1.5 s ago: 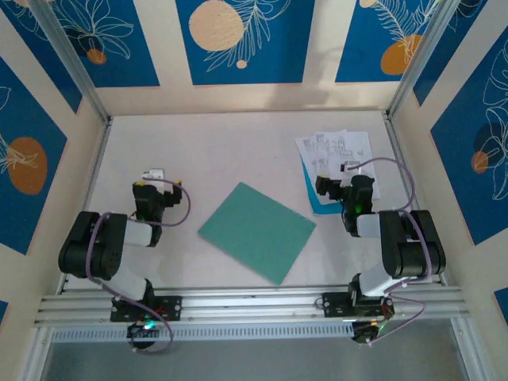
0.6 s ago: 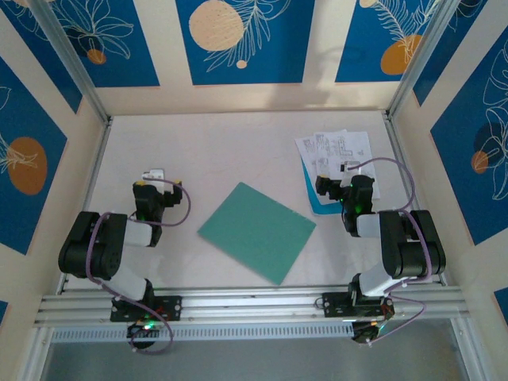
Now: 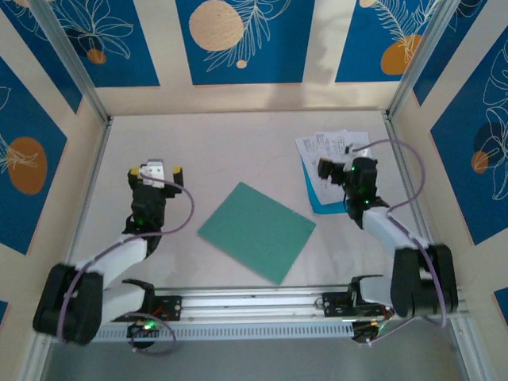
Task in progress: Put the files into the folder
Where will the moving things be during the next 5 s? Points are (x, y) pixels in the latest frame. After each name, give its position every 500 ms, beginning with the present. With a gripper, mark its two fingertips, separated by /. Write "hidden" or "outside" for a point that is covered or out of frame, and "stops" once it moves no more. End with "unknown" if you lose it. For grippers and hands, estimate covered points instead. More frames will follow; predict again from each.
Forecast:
green folder: (257, 232) (257, 232) (257, 232) (257, 232) (251, 219) (240, 204) (241, 203) (241, 203) (240, 205) (239, 206) (248, 210)
robot's left gripper: (142, 167)/(173, 166) (206, 201)/(232, 191) (231, 266)/(251, 257) (241, 264)/(255, 255) (236, 246)/(242, 243) (205, 218)/(214, 215) (211, 225)/(230, 220) (230, 251)/(245, 239) (229, 255)/(243, 241) (229, 251)/(240, 237) (228, 250)/(235, 238)
robot's right gripper: (326, 160)/(354, 163) (319, 165)/(337, 178) (288, 231)/(310, 234) (291, 234)/(312, 238) (291, 236)/(312, 240) (286, 235)/(307, 240) (276, 217)/(293, 225) (266, 210)/(282, 217) (264, 210)/(280, 217) (262, 214)/(278, 222) (267, 225)/(282, 235)

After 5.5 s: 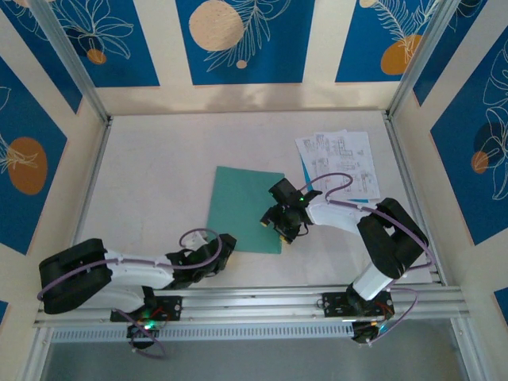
green folder: (247, 209) (245, 209) (245, 207) (245, 204) (247, 203) (251, 204) (252, 203) (251, 202) (251, 200) (251, 197) (245, 199)
robot's left gripper: (228, 249)/(233, 239) (229, 248)/(233, 240) (231, 246)/(233, 238) (236, 238)/(237, 232) (240, 237)/(240, 237) (244, 233)/(244, 233) (243, 238)/(244, 234) (235, 225)/(259, 227) (237, 211)/(255, 227) (254, 213)/(254, 213) (233, 204)/(233, 204)
robot's right gripper: (266, 225)/(281, 236) (265, 225)/(279, 237) (264, 224)/(278, 236) (263, 222)/(276, 235) (263, 221)/(276, 234) (268, 220)/(279, 230) (276, 221)/(277, 221) (270, 205)/(271, 206) (267, 201)/(268, 201) (266, 196)/(271, 200) (284, 195)/(297, 209)

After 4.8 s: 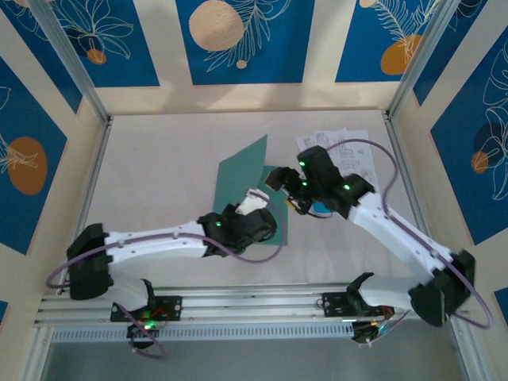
green folder: (248, 198) (242, 201) (225, 200) (218, 204) stops
robot's left gripper: (243, 207)/(243, 207) (217, 204)/(217, 204) (180, 215)/(185, 213) (142, 233)/(155, 224) (197, 220)/(209, 218) (242, 217)/(253, 219) (248, 221)/(257, 223) stops
robot's right gripper: (269, 184)/(286, 199) (275, 215)/(282, 222) (266, 223)/(270, 226) (265, 219)/(272, 224) (298, 189)/(309, 194) (310, 203)/(321, 207) (308, 202)/(319, 205) (308, 205)/(315, 205) (309, 205)/(314, 204) (309, 200)/(317, 200) (310, 207)/(316, 207)

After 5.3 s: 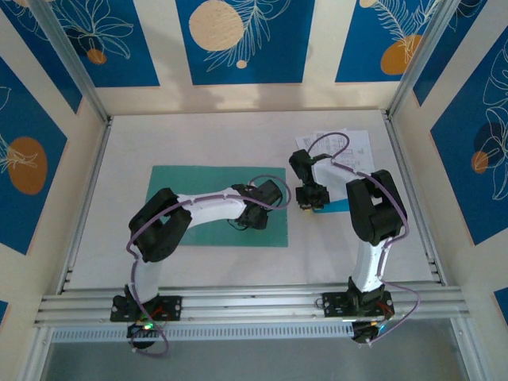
green folder: (216, 206) (216, 206) (216, 206) (216, 206) (221, 203) (229, 199) stops
blue notebook: (334, 174) (334, 174) (319, 183) (297, 192) (281, 199) (271, 205) stops
white printed sheet: (346, 164) (346, 164) (331, 172) (309, 181) (294, 188) (286, 193) stops
white printed sheet: (333, 164) (333, 164) (319, 172) (297, 181) (282, 188) (272, 193) stops
robot's left gripper: (250, 221)/(257, 223) (250, 221)/(258, 223) (237, 220)/(251, 222) (197, 221)/(205, 220) (203, 222)/(205, 222) (215, 218)/(216, 218) (228, 214)/(236, 213) (250, 205)/(260, 204) (252, 207)/(262, 207) (254, 208)/(261, 207) (256, 205)/(261, 204)
robot's right gripper: (311, 208)/(316, 207) (312, 207)/(313, 207) (291, 213)/(292, 212) (272, 222)/(272, 221) (250, 234)/(250, 234) (243, 238)/(243, 238) (260, 208)/(272, 208) (300, 204)/(304, 207) (302, 212)/(306, 215) stops

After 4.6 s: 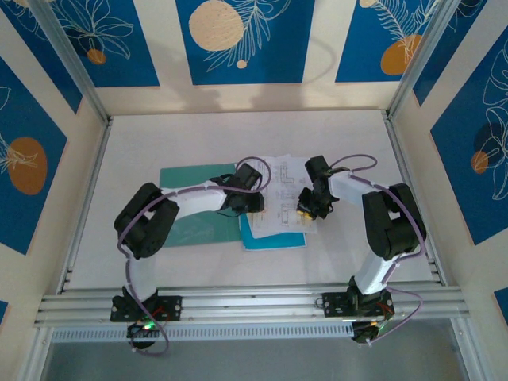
white printed sheet: (286, 194) (286, 194) (286, 194) (267, 196) (242, 199) (219, 202) (219, 202) (219, 202) (219, 204) (224, 201) (238, 176)
robot's left gripper: (255, 207)/(261, 206) (257, 205)/(261, 204) (260, 204)/(260, 204) (248, 202)/(248, 202) (205, 208)/(205, 208) (193, 213)/(193, 213) (193, 214)/(193, 214) (194, 215)/(194, 215) (194, 216)/(194, 216) (193, 216)/(194, 216) (162, 227)/(165, 225)
robot's right gripper: (301, 213)/(305, 215) (301, 213)/(305, 215) (300, 212)/(306, 215) (296, 199)/(309, 207) (270, 197)/(282, 202) (246, 196)/(257, 201) (236, 200)/(246, 204) (230, 200)/(238, 204) (229, 209)/(235, 212) (238, 217)/(238, 218) (254, 192)/(254, 192)

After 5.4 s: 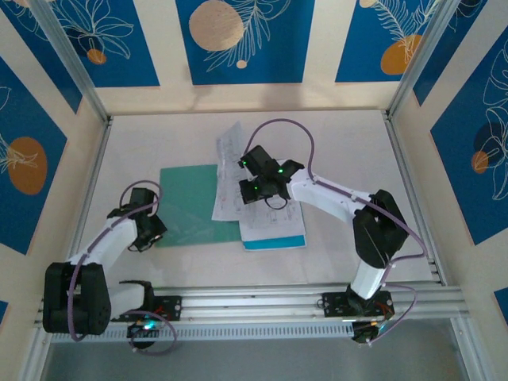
white printed sheet: (235, 174) (225, 182) (224, 185) (218, 194) (208, 198) (196, 200) (189, 203) stops
robot's left gripper: (155, 238)/(155, 238) (155, 238)/(155, 238) (151, 239)/(151, 239) (151, 237)/(151, 237) (154, 237)/(154, 237) (154, 237)/(154, 237) (154, 237)/(154, 237) (154, 237)/(154, 237) (154, 237)/(154, 237) (154, 233)/(154, 233) (193, 233)/(193, 233)
robot's right gripper: (247, 193)/(247, 192) (240, 198)/(240, 198) (241, 201)/(241, 201) (235, 207)/(235, 207) (218, 210)/(219, 210) (213, 214)/(213, 214) (208, 216)/(208, 216) (205, 218)/(206, 218) (205, 218)/(206, 218) (203, 215)/(218, 215) (236, 215)/(237, 215)

